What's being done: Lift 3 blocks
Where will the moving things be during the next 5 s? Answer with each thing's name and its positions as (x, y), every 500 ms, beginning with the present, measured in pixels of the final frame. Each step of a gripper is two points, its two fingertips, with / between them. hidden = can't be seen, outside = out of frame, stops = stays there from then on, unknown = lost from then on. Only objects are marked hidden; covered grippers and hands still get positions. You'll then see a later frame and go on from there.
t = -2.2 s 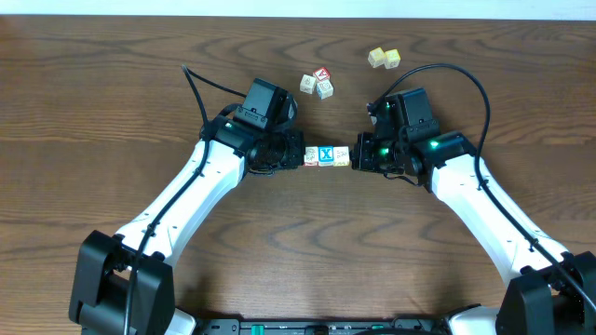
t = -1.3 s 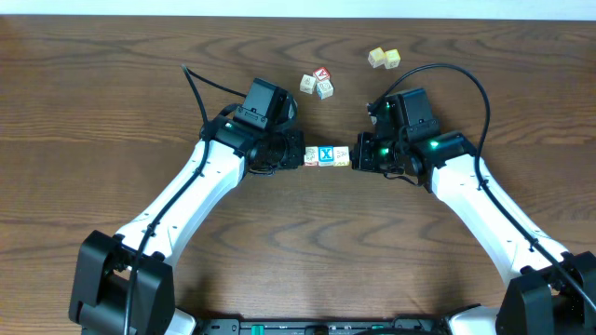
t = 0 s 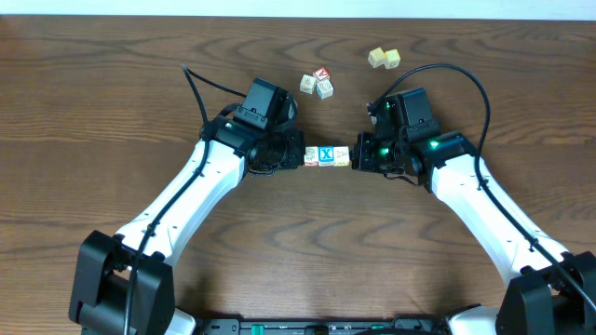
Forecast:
white block with red side: (311, 156) (311, 156) (311, 156) (311, 156) (311, 156) (311, 155) (310, 159) (309, 162) (310, 170) stops
blue X block: (326, 156) (326, 156) (326, 156) (326, 156) (326, 156) (326, 155) (324, 157) (323, 161) (322, 169) (324, 172) (326, 174)
white block with yellow side: (342, 156) (342, 156) (342, 156) (342, 156) (342, 156) (341, 156) (339, 156) (337, 160) (336, 167) (338, 172) (340, 175)
robot's left gripper: (302, 156)/(303, 155) (302, 156)/(303, 155) (302, 156)/(303, 155) (302, 156)/(303, 155) (302, 156)/(303, 155) (302, 155)/(303, 155) (302, 158)/(303, 158) (301, 162)/(302, 162) (302, 169)/(304, 169) (304, 179)/(305, 179) (301, 182)/(302, 182)
robot's right gripper: (348, 155)/(348, 155) (348, 155)/(348, 155) (348, 155)/(348, 155) (348, 155)/(348, 155) (348, 155)/(348, 155) (348, 155)/(348, 155) (347, 154)/(347, 154) (345, 158)/(345, 158) (344, 166)/(344, 166) (345, 171)/(345, 171) (350, 184)/(350, 184)

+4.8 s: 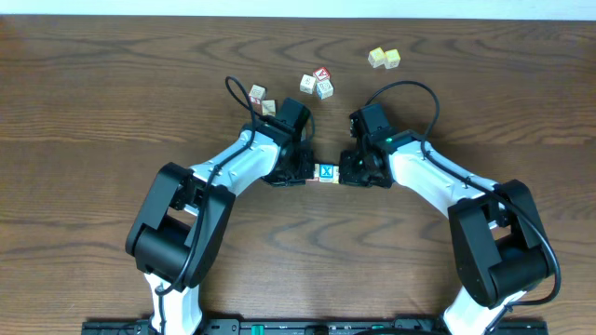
robot's left gripper: (303, 180)/(304, 179) (284, 177)/(286, 177) (223, 163)/(257, 156) (213, 167)/(249, 160) stops
robot's right gripper: (347, 178)/(347, 178) (374, 186)/(374, 186) (391, 183)/(429, 191) (384, 208)/(436, 213) (384, 208)/(437, 213) (384, 208)/(437, 213) (398, 196)/(452, 200) (431, 181)/(483, 183) (426, 189)/(477, 187) (420, 190)/(469, 185) (421, 192)/(472, 187)

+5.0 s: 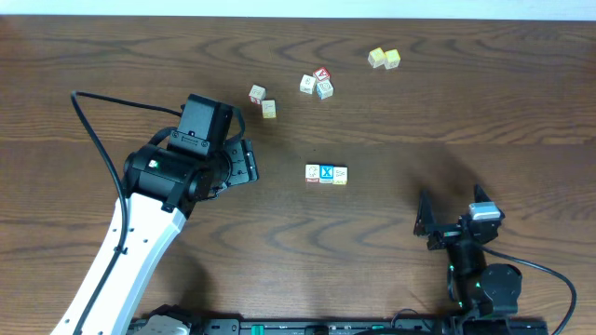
robot's left gripper: (213, 167)/(250, 160) (213, 167)/(249, 160) (213, 167)/(250, 160) (213, 167)/(250, 160) (210, 169)/(248, 168) (181, 185)/(218, 189) (165, 188)/(203, 192) (158, 182)/(197, 185) (147, 193)/(184, 189) stops

